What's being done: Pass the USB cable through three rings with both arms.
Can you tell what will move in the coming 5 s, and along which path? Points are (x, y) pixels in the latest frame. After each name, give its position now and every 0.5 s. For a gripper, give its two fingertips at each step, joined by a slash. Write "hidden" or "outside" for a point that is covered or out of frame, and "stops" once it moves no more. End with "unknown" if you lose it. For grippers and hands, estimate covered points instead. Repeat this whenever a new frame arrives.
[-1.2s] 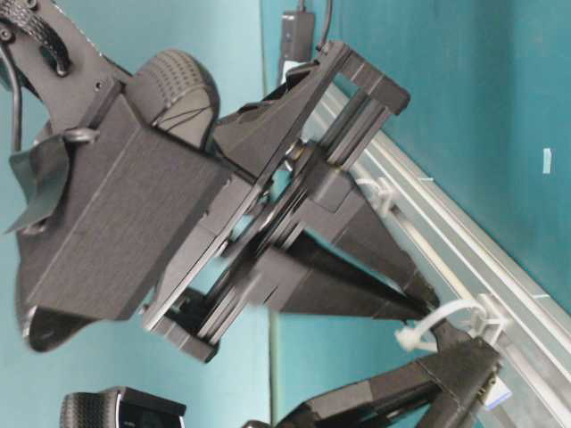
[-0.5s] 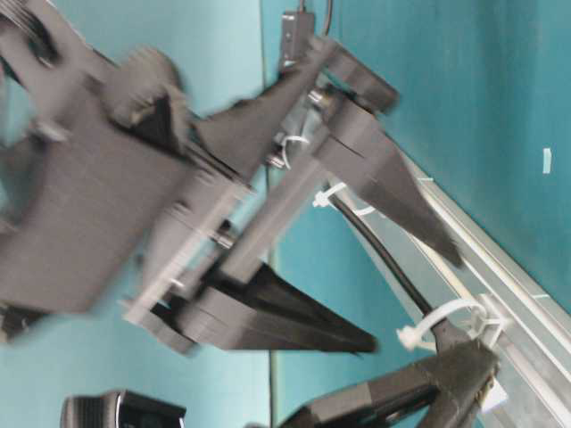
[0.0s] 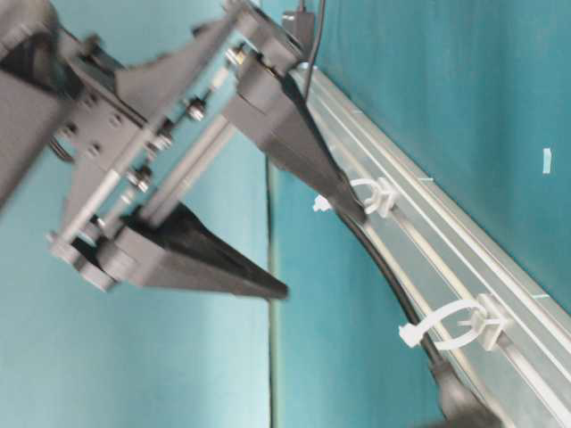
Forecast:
black USB cable: (344, 215) (351, 217) (351, 216) (355, 215) stops
left gripper: (363, 219)/(285, 292) (313, 204)/(239, 267) (314, 204)/(241, 265) (317, 204)/(243, 266) (319, 204)/(245, 267) outside outside outside outside outside outside

